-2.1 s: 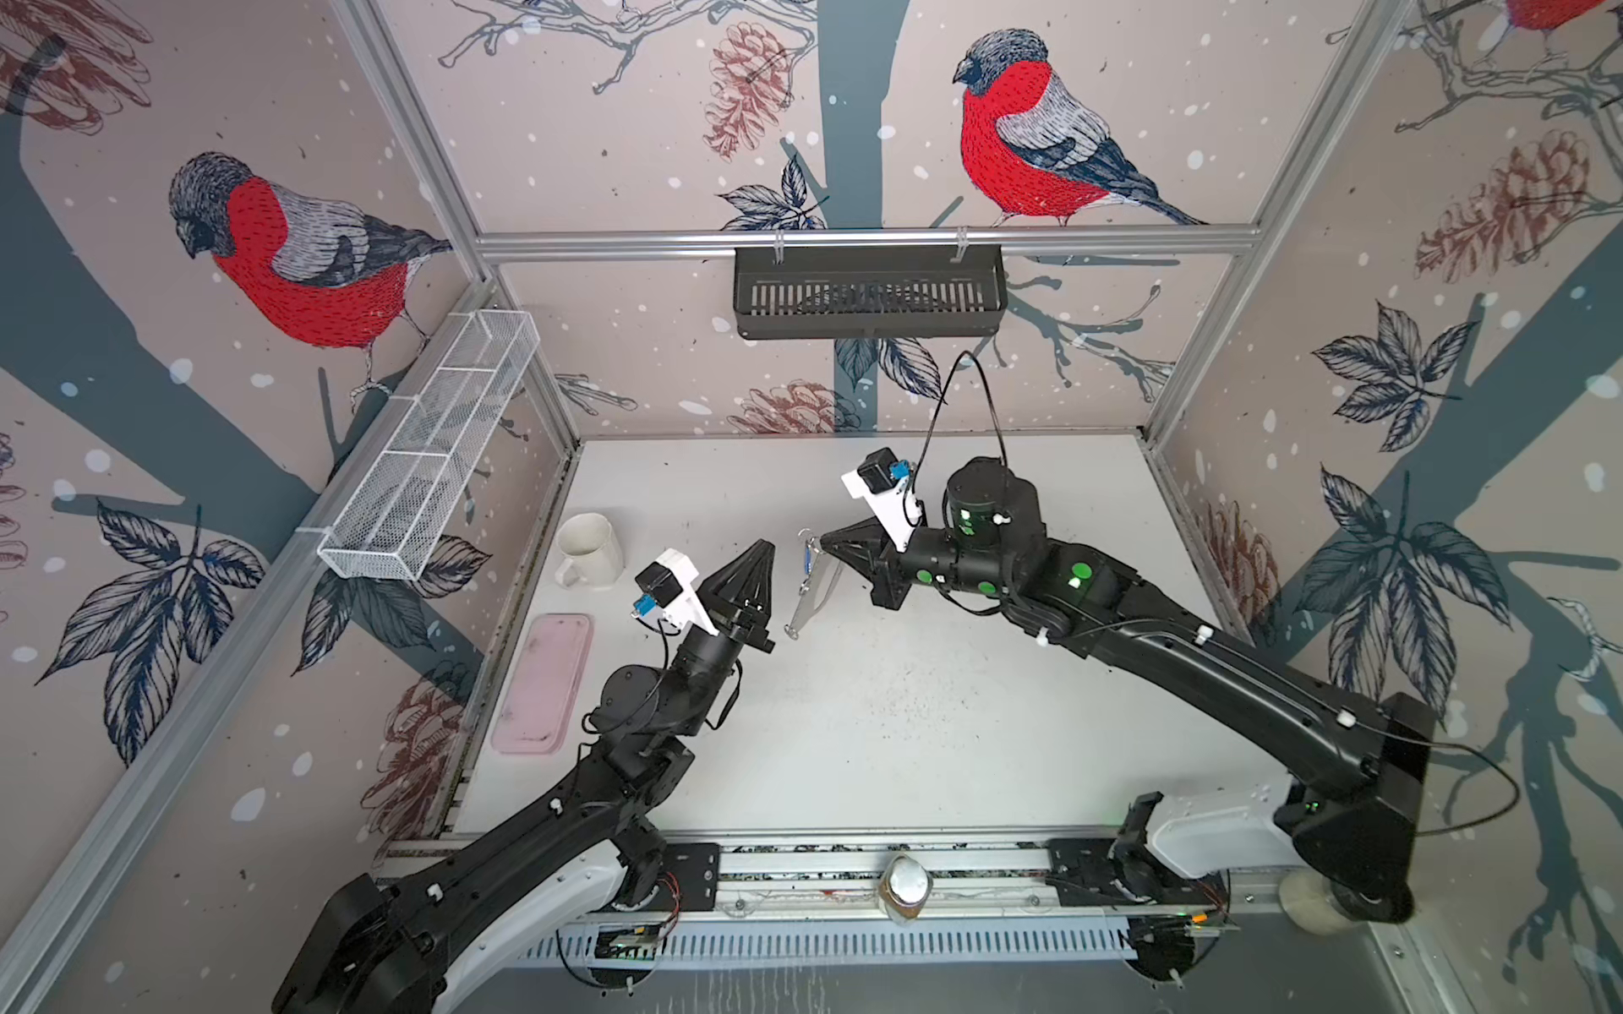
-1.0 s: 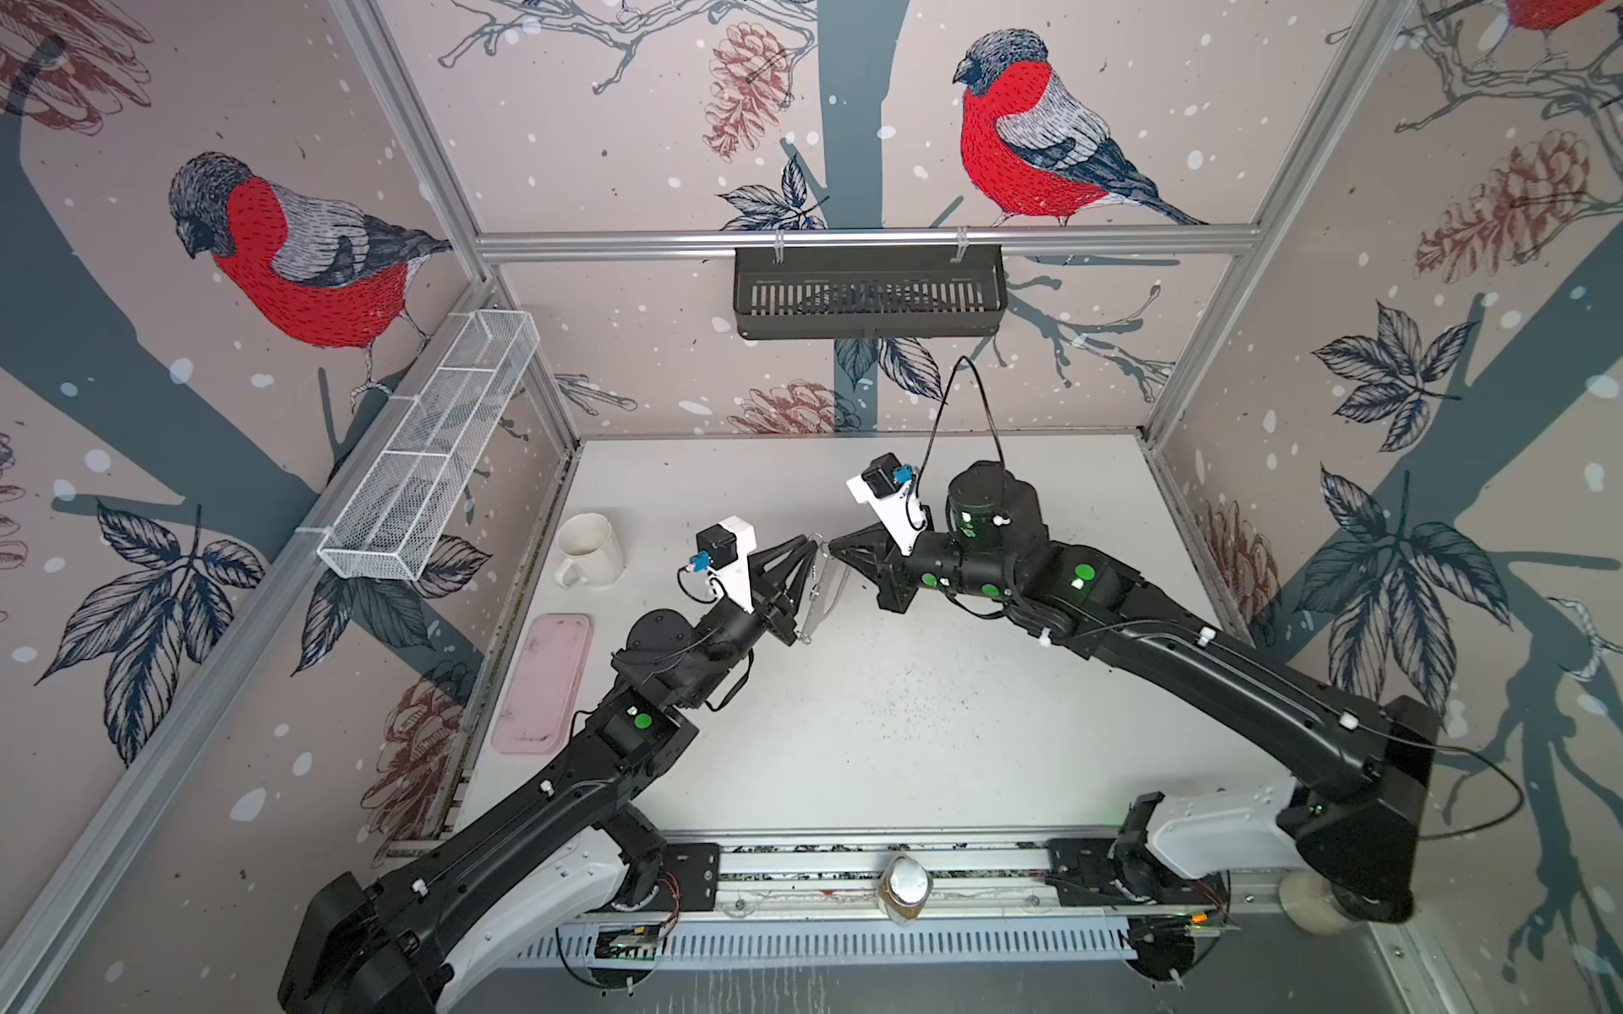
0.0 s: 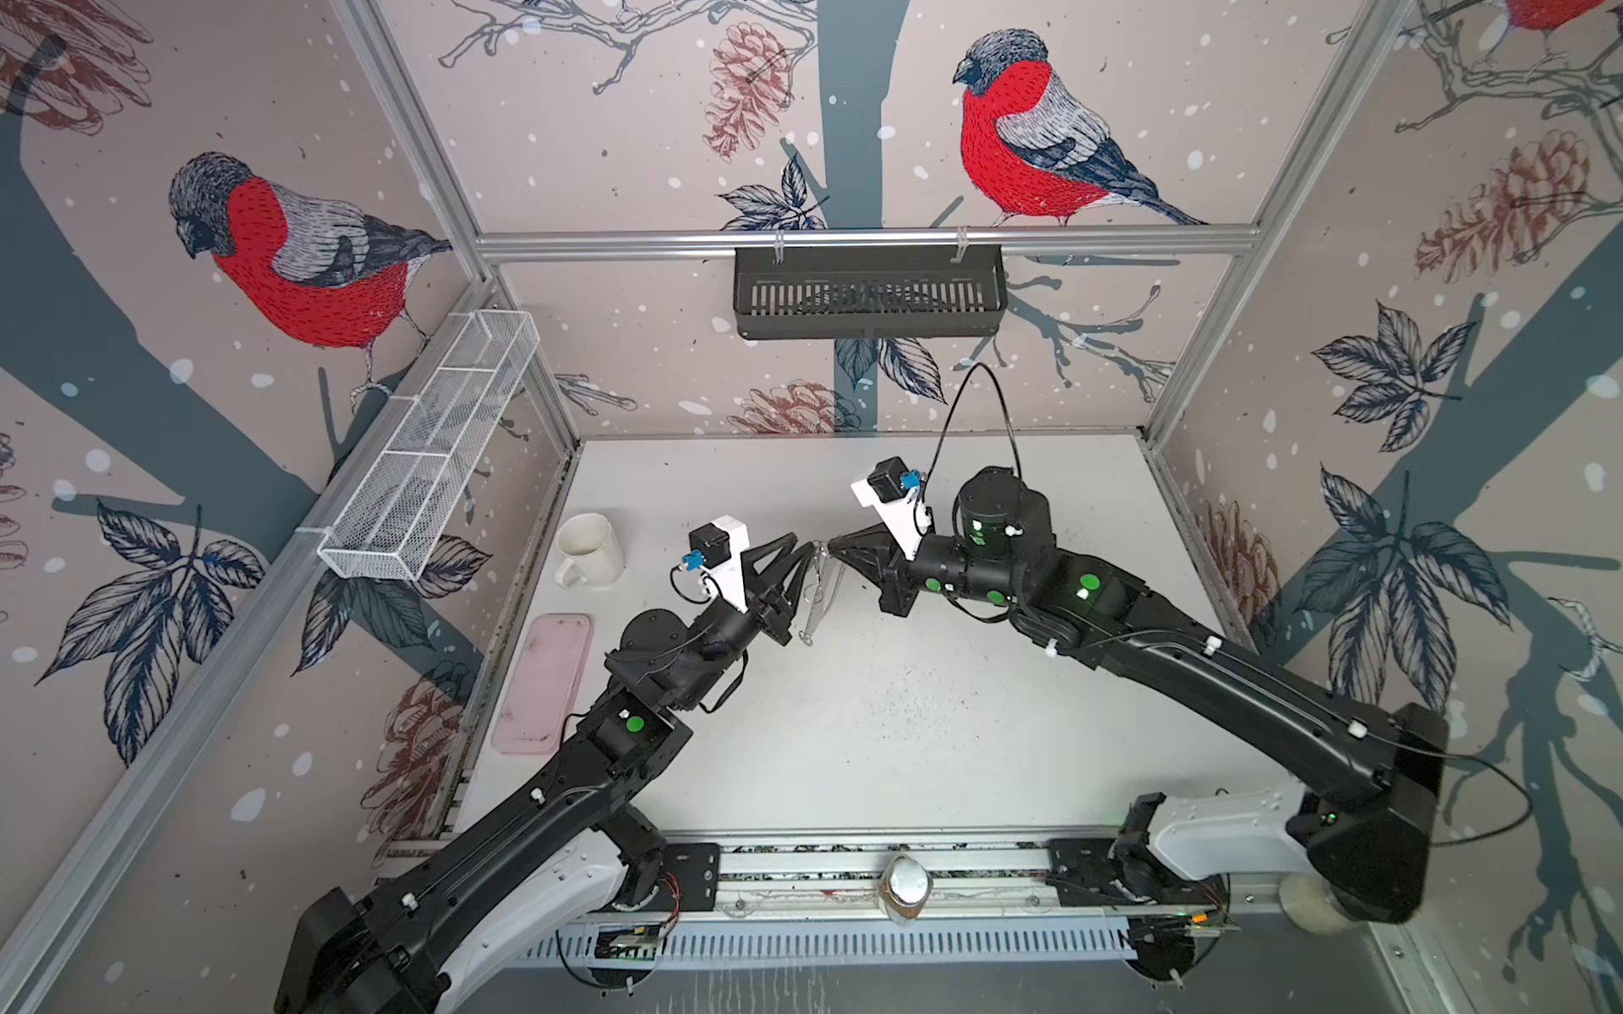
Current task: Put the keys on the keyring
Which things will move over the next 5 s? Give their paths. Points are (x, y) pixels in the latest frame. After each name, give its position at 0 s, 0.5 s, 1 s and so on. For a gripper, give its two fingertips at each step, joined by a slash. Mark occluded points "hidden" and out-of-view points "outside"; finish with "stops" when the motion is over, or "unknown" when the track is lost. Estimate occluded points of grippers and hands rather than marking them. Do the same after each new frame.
robot's left gripper: (796, 536)/(812, 545) (796, 546)/(819, 562) (799, 549)/(820, 565) (800, 551)/(808, 556) (804, 552)/(806, 554) (815, 558)/(817, 560) (819, 566)/(822, 569) (800, 563)/(811, 572) (796, 561)/(806, 568) (810, 565)/(819, 575) (827, 571)/(834, 582)

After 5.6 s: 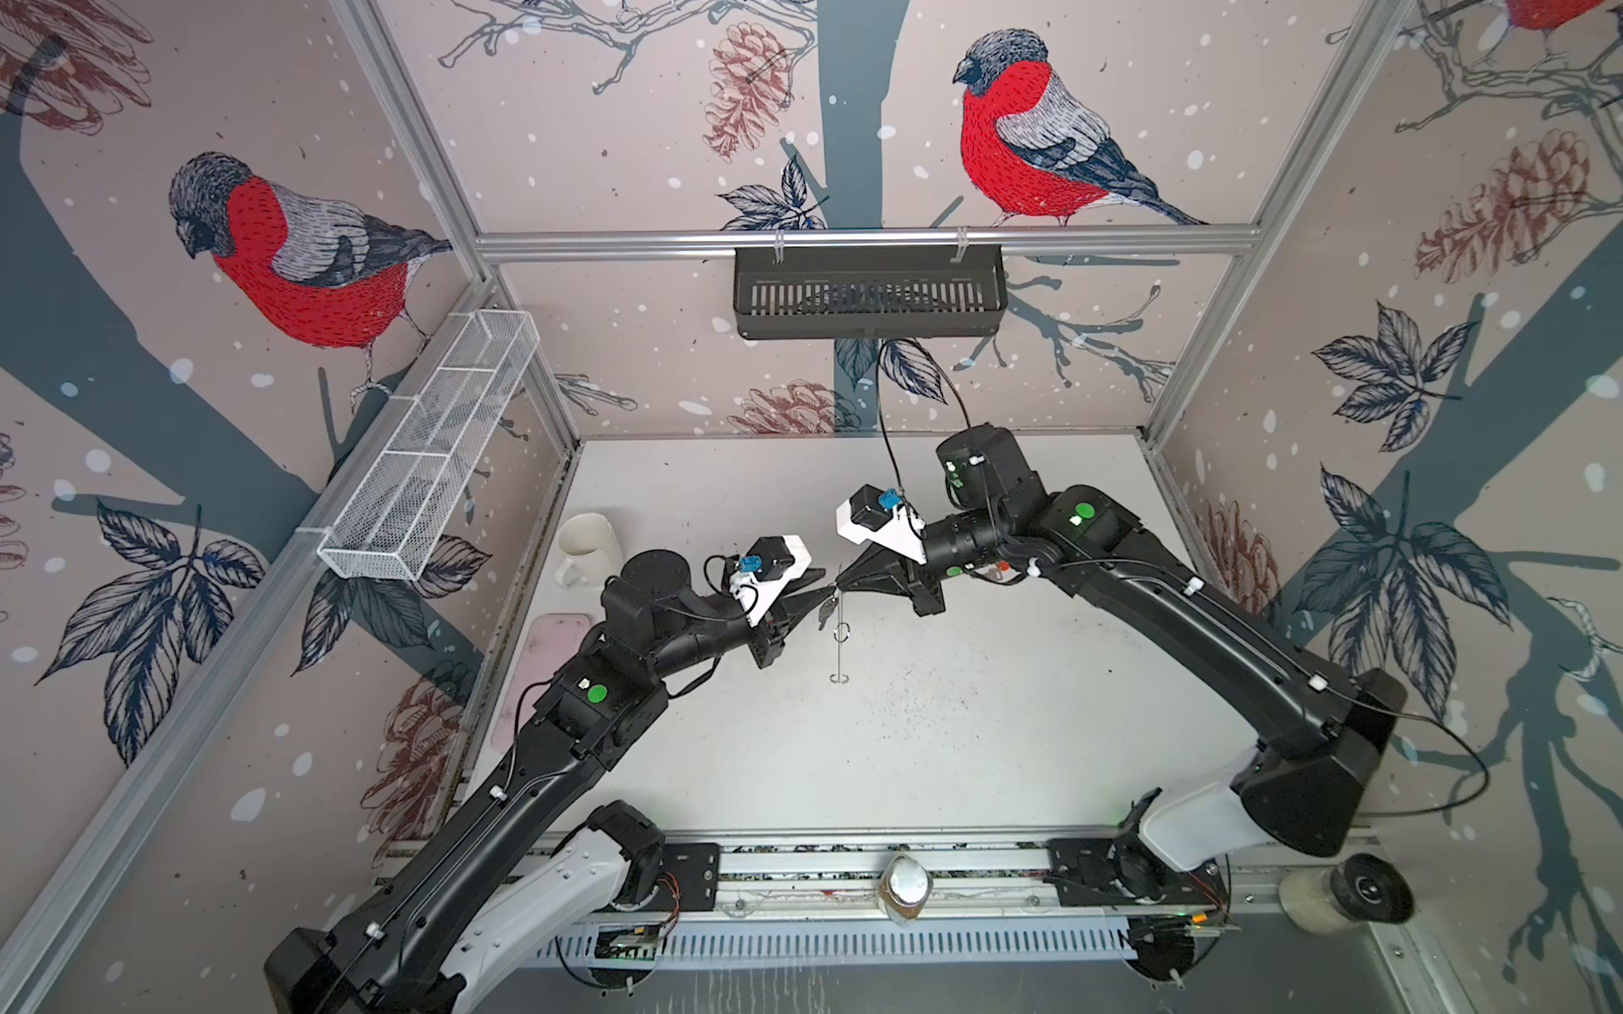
metal keyring holder: (839, 629) (837, 633) (837, 635) (834, 623) (824, 576) (804, 550) (805, 565) (805, 577) (795, 568) (784, 558) (778, 568)
blue-headed key: (829, 608) (827, 616) (827, 621) (825, 610) (819, 570) (799, 548) (796, 552) (793, 555) (789, 553) stops
robot's left gripper: (825, 573)/(833, 587) (833, 581)/(839, 594) (841, 597)/(841, 598) (835, 588)/(836, 588) (819, 540)/(820, 540) (800, 515)/(801, 515) (797, 517)/(797, 517) (797, 519)/(797, 519) (794, 518)/(794, 518) (787, 518)/(787, 518) (780, 527)/(781, 528)
robot's right gripper: (838, 581)/(838, 581) (839, 588)/(839, 588) (840, 594)/(840, 594) (839, 583)/(839, 583) (850, 563)/(855, 544) (811, 566)/(818, 555) (801, 542)/(808, 533) (800, 532)/(800, 531) (796, 529)/(797, 529) stops

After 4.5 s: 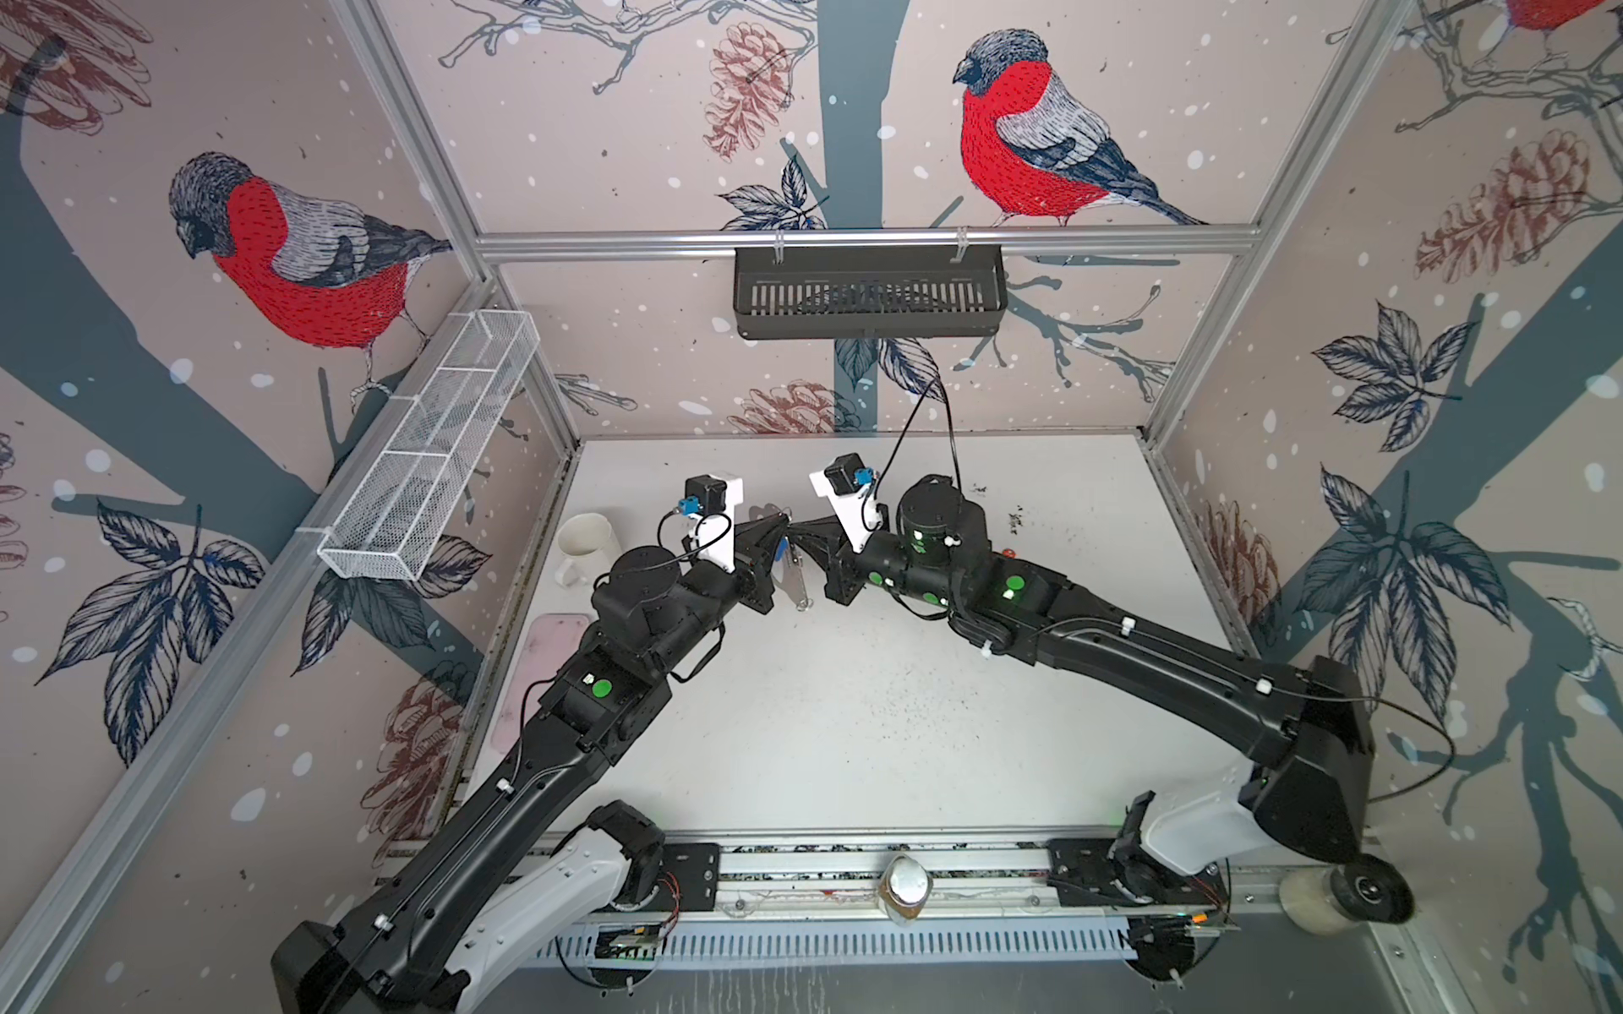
robot's left gripper: (786, 518)/(787, 518) (780, 528)/(780, 528) (774, 536)/(774, 537) (767, 540)/(768, 541) (763, 542)/(763, 542) (751, 541)/(752, 541) (762, 533)/(762, 533) (770, 527)/(771, 528) (779, 522)/(780, 522) (783, 520)/(783, 520) (796, 521)/(796, 522)
robot's right gripper: (791, 525)/(791, 525) (786, 536)/(786, 536) (781, 545)/(782, 545) (779, 548)/(779, 548) (773, 549)/(773, 549) (764, 548)/(765, 548) (773, 541)/(773, 541) (780, 540)/(780, 540) (787, 536)/(787, 536) (794, 530)/(794, 530) (808, 527)/(808, 527)

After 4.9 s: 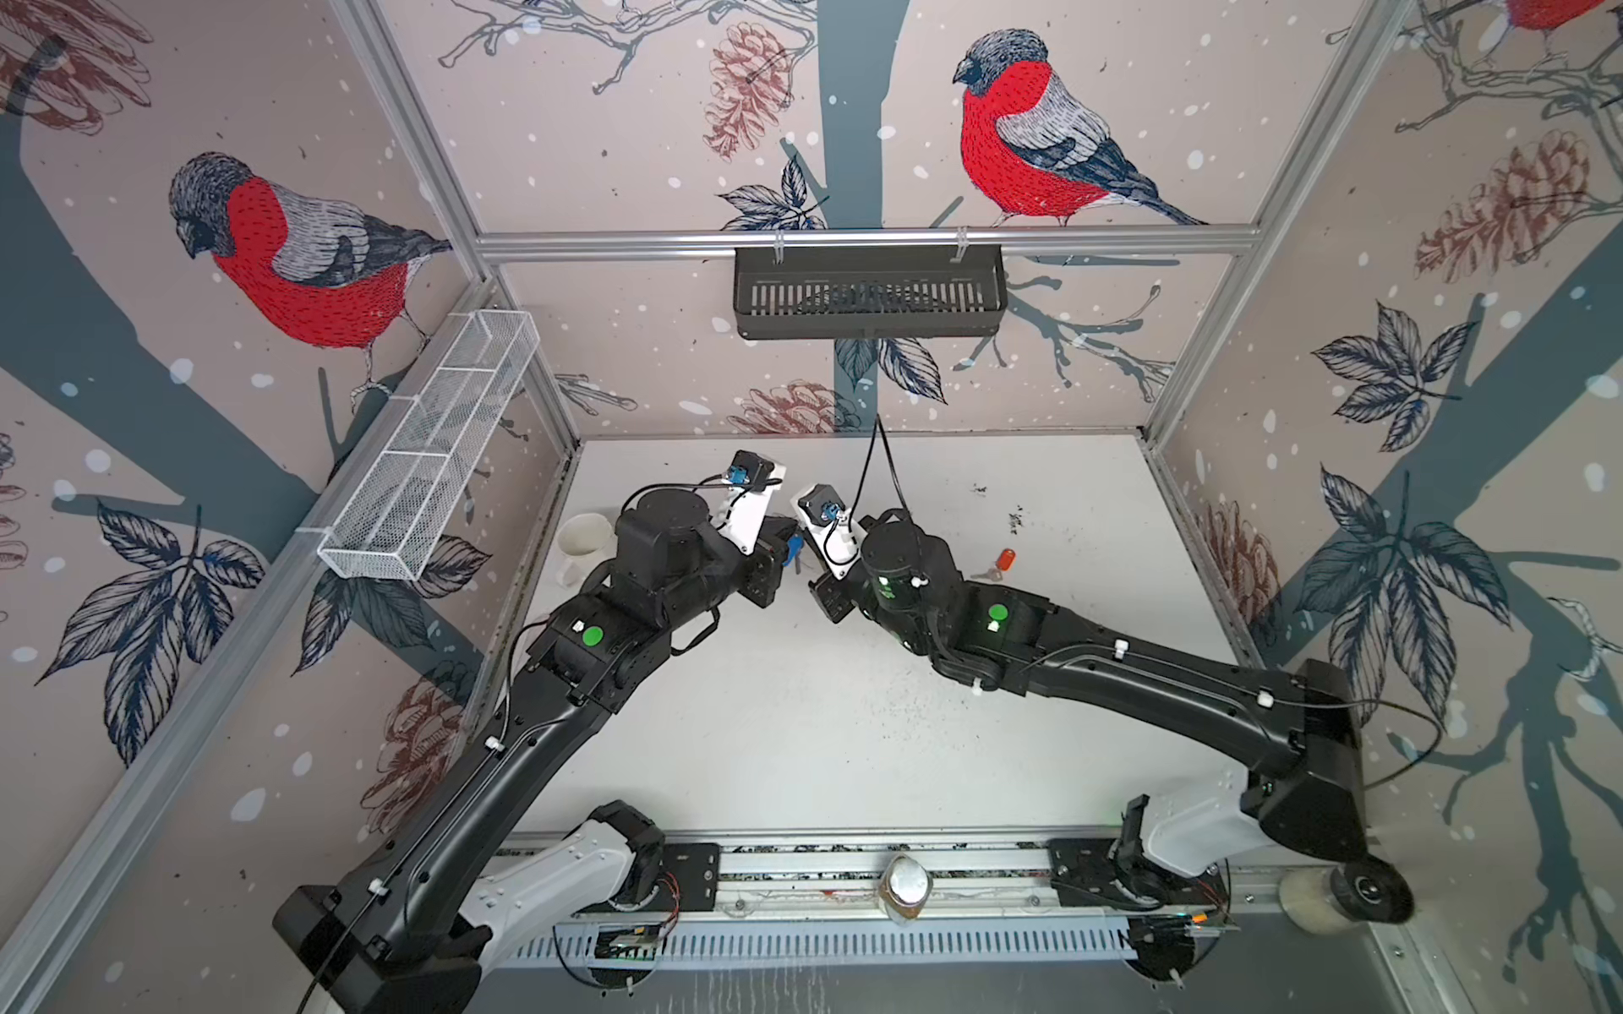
metal keyring holder: (804, 550) (824, 550) (833, 550) (832, 558) (831, 561) (830, 562) (830, 562) (832, 559) (834, 556) (849, 565) (854, 581)
blue-headed key: (794, 548) (811, 550) (820, 554) (820, 563) (821, 566) (823, 567) (824, 567) (825, 562) (827, 556) (835, 567) (836, 583)
robot's left gripper: (793, 521)/(793, 522) (812, 525)/(812, 525) (824, 527)/(824, 527) (820, 540)/(821, 540) (823, 554)/(823, 554) (824, 557)/(825, 558) (825, 558)/(826, 558) (826, 549)/(826, 549) (824, 545)/(824, 545) (831, 557)/(831, 557) (832, 567)/(833, 567)
robot's right gripper: (805, 528)/(805, 528) (825, 535)/(825, 535) (837, 537)/(837, 537) (833, 544)/(833, 544) (837, 546)/(837, 546) (838, 546)/(838, 545) (839, 543)/(839, 543) (839, 527)/(839, 527) (839, 522)/(839, 522) (848, 543)/(854, 536) (868, 552)/(892, 528)

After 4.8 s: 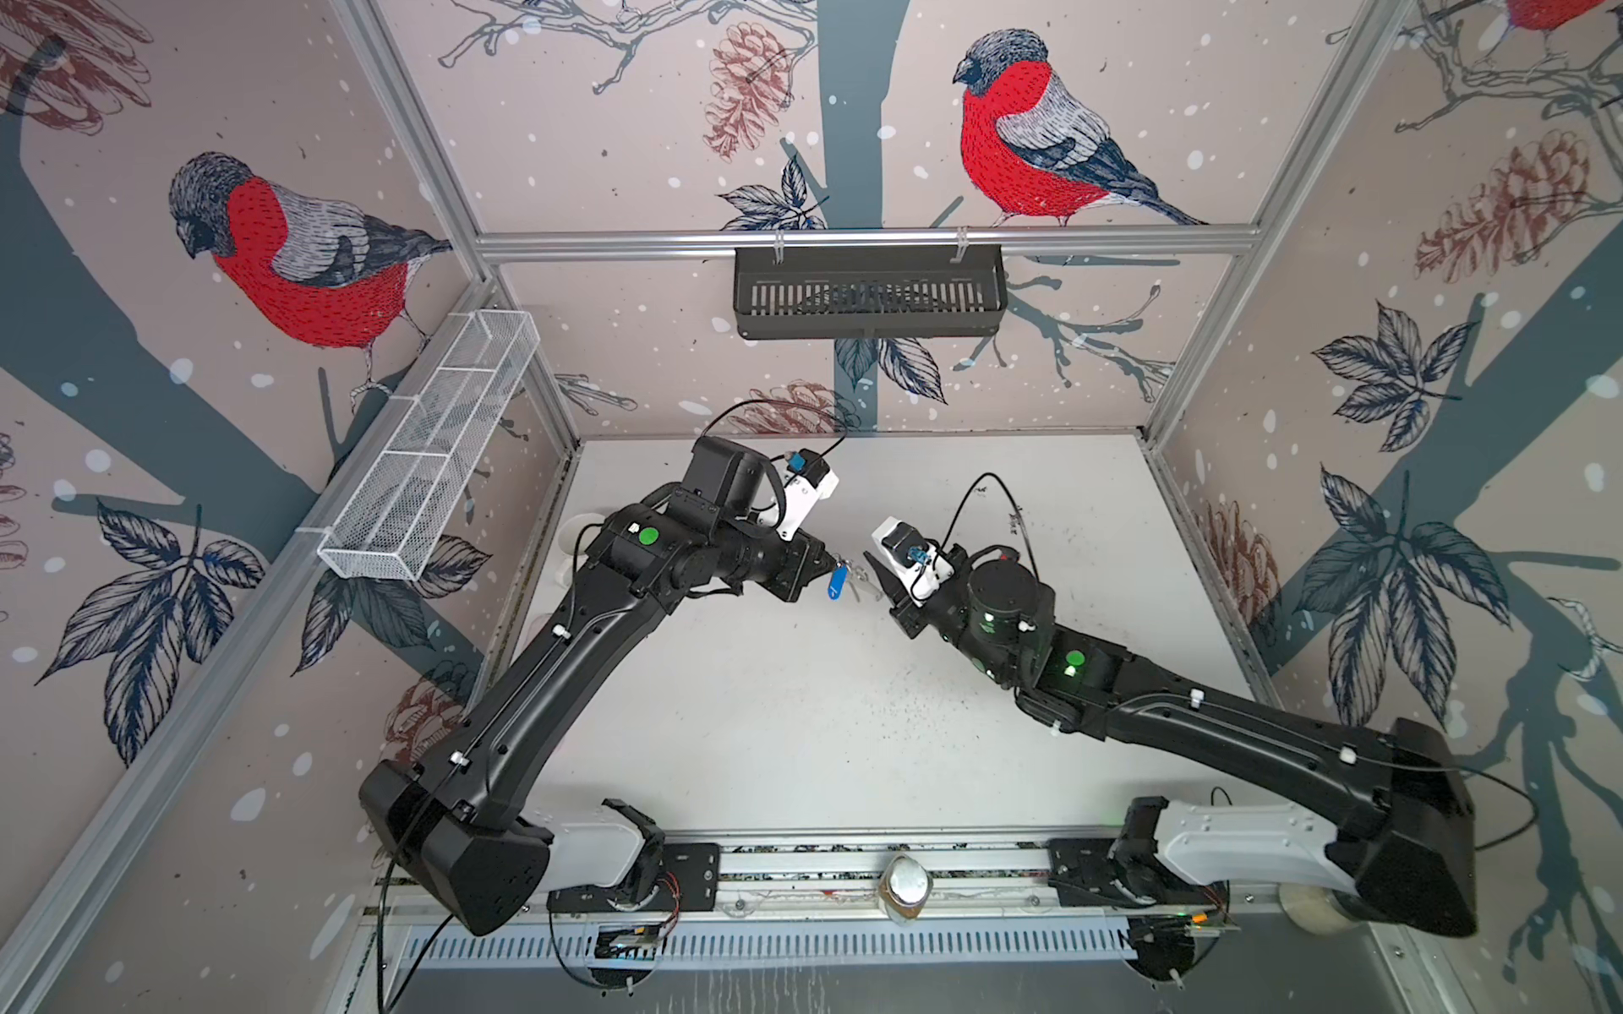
metal keyring holder: (855, 575) (852, 588) (852, 606) (857, 586) (875, 611) (879, 613) (882, 613) (878, 614) (872, 615) (866, 616) (861, 590)
robot's left gripper: (833, 565)/(833, 565) (831, 564)/(832, 564) (825, 573)/(826, 573) (839, 554)/(839, 555) (861, 574)/(861, 574) (865, 575)/(866, 575) (867, 576)/(867, 577) (862, 579)/(862, 579) (862, 581)/(862, 581) (855, 560)/(860, 571) (819, 535)/(823, 541)
robot's right gripper: (863, 550)/(882, 532) (854, 571)/(878, 539) (867, 551)/(883, 524) (873, 575)/(880, 547) (878, 569)/(881, 551) (877, 577)/(879, 563) (875, 576)/(876, 567) (870, 576)/(870, 572) (869, 579)/(869, 577) (866, 582)/(866, 582) (866, 561)/(866, 560)

